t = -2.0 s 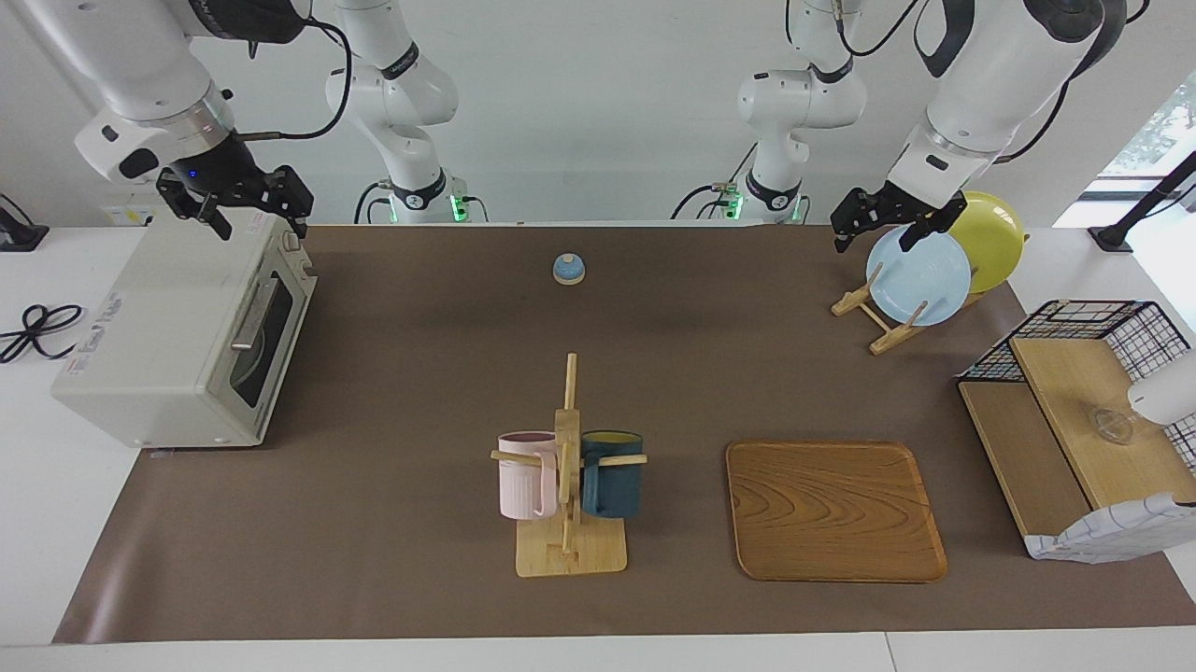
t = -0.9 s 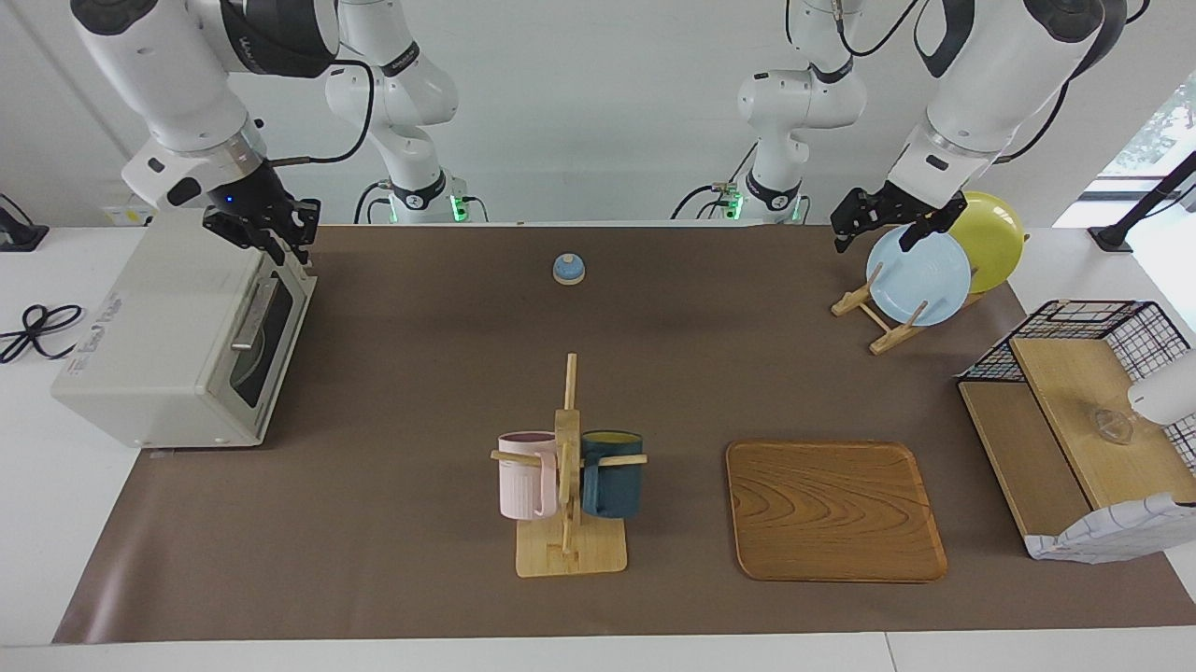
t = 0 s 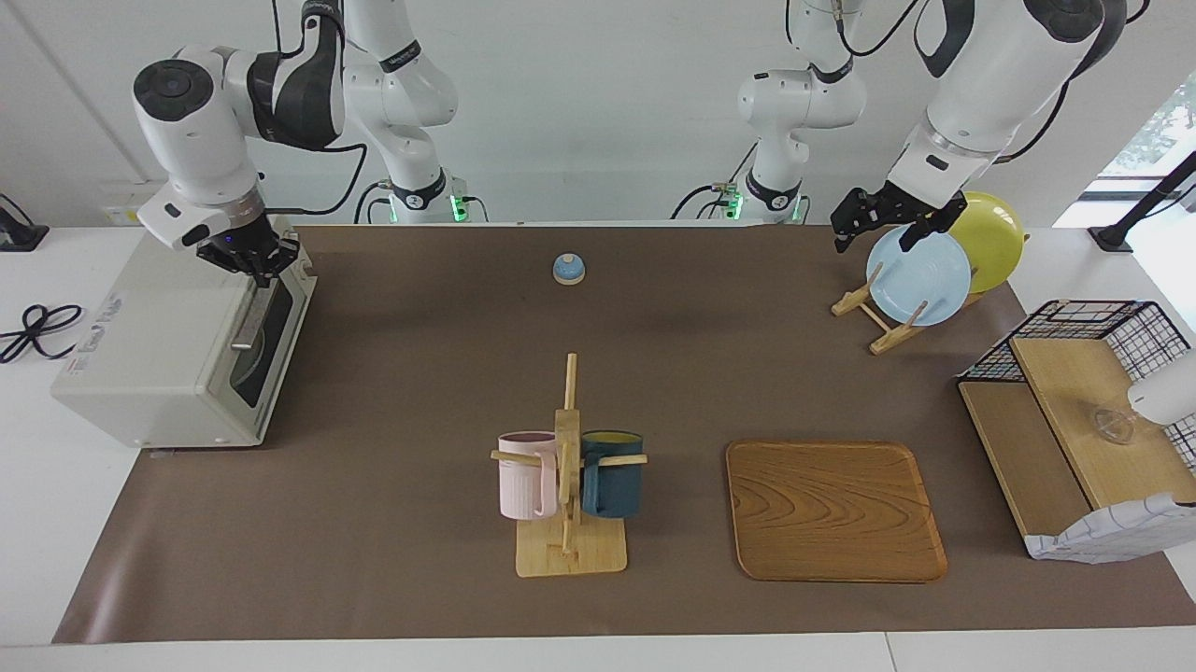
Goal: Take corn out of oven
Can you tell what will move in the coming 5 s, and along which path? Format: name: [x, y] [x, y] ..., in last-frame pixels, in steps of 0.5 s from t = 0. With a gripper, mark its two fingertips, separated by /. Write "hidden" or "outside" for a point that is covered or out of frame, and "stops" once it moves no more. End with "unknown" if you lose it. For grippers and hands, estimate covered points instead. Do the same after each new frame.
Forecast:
toaster oven door: [263, 343] [263, 343] [263, 343] [279, 345] [306, 352] [321, 361] [326, 365] stops
pale green plate: hidden hidden hidden [238, 348] [246, 350] [260, 353] [264, 355] stops
yellow corn cob: hidden hidden hidden [230, 348] [237, 350] [253, 352] [260, 353] [270, 354] stops
robot's right gripper: [262, 282]/[262, 282] [259, 287]/[260, 287] [258, 289]/[259, 289] [298, 304]/[299, 304] [350, 342]/[351, 341] [375, 365]/[376, 365] [379, 369]/[380, 369] [388, 361]/[388, 361] [300, 333]/[319, 334] [305, 342]/[321, 343] [312, 347]/[327, 347]

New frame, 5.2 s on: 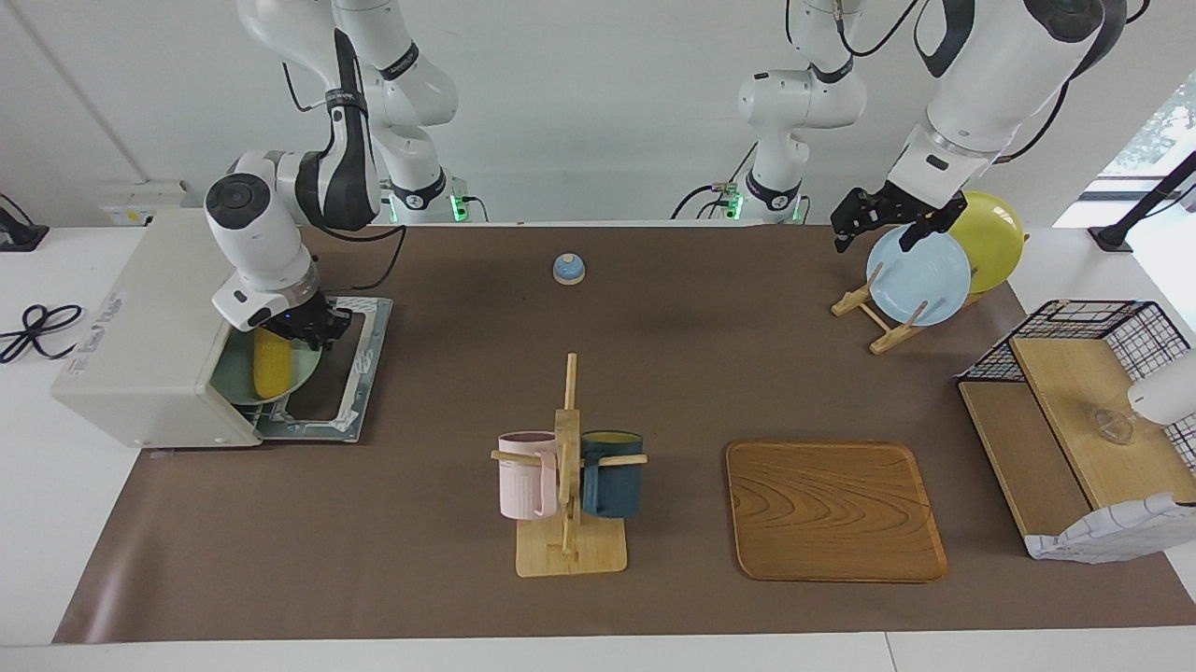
toaster oven door: [329, 368] [329, 368] [329, 368] [329, 368] [329, 368] [329, 368] [329, 368] [329, 368] [329, 368] [327, 366] [291, 347]
pale green plate: [269, 357] [274, 352] [399, 348] [530, 356] [560, 358] stops
yellow corn cob: [273, 355] [267, 349] [383, 343] [515, 349] [550, 351] stops
robot's left gripper: [846, 246]/[906, 244] [846, 246]/[906, 244] [846, 246]/[906, 244] [847, 245]/[907, 243] [858, 245]/[917, 242] [858, 246]/[917, 242] [820, 254]/[880, 256] [723, 261]/[781, 273] [627, 292]/[679, 310] [541, 317]/[590, 333] [526, 344]/[574, 358]
robot's right gripper: [313, 347]/[326, 347] [317, 343]/[319, 343] [460, 330]/[461, 330] [587, 355]/[588, 355] [609, 354]/[611, 355] [563, 356]/[585, 361] [463, 356]/[463, 356] [405, 369]/[405, 369] [385, 370]/[385, 370] [377, 369]/[377, 370] [327, 332]/[327, 332]

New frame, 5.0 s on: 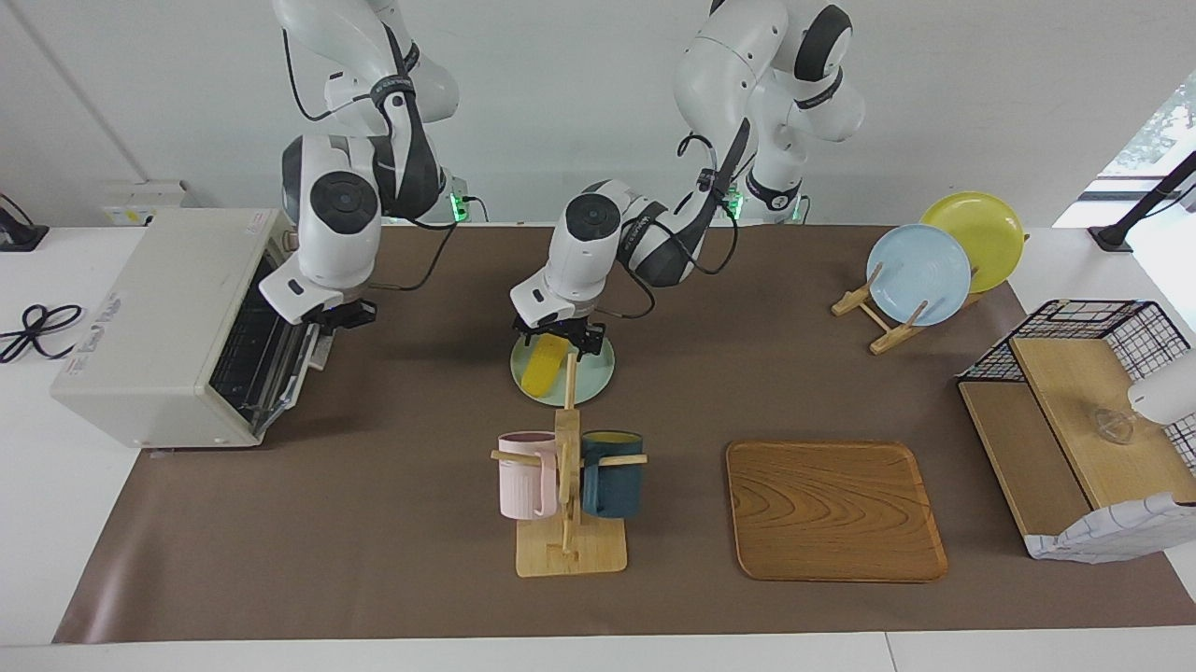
toaster oven door: [291, 347] [267, 343] stops
yellow corn cob: [548, 355] [548, 355] [550, 357] [585, 362] [682, 373] [810, 431] [842, 499] [847, 520] stops
robot's left gripper: [526, 344]/[574, 358] [527, 347]/[574, 360] [529, 347]/[571, 359] [548, 351]/[577, 358] [661, 361]/[693, 363] [794, 426]/[825, 423] [835, 509]/[865, 504] [828, 518]/[858, 514] [826, 516]/[879, 510] [863, 445]/[923, 439] [876, 295]/[939, 290]
robot's right gripper: [327, 332]/[327, 332] [258, 310]/[258, 310] [269, 264]/[269, 264] [267, 223]/[272, 223] [254, 228]/[312, 230] [247, 223]/[315, 225] [244, 223]/[312, 225] stops

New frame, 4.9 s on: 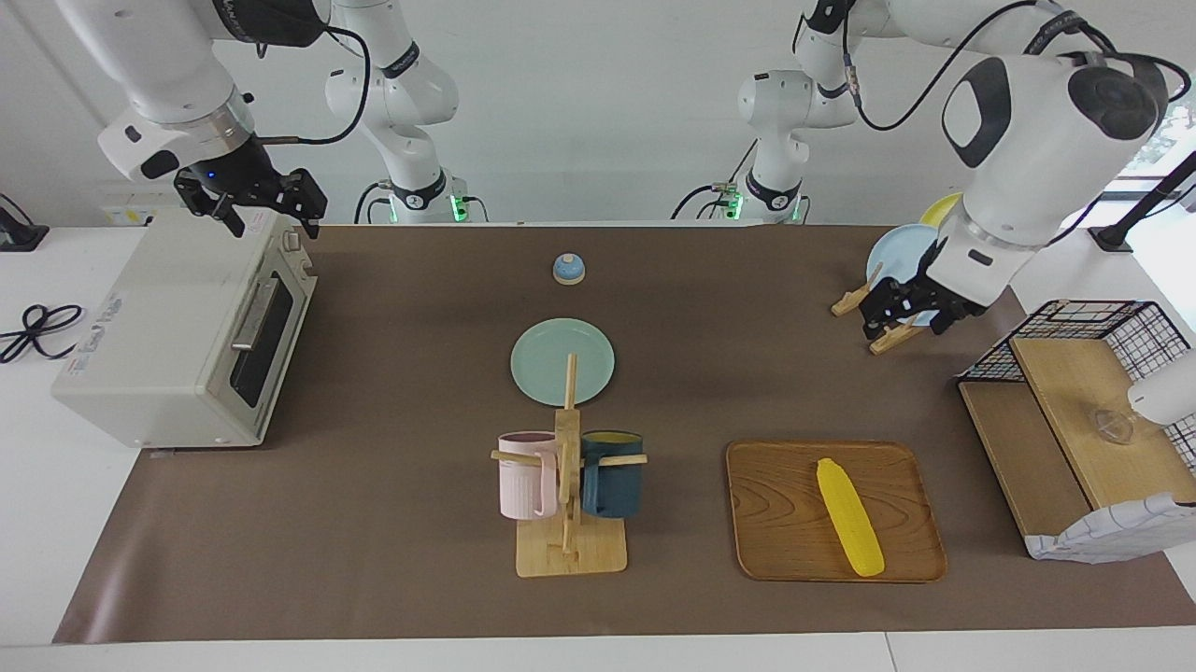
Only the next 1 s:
robot's left gripper: [876, 332]/[938, 326] [864, 241]/[925, 237] [865, 244]/[926, 239]

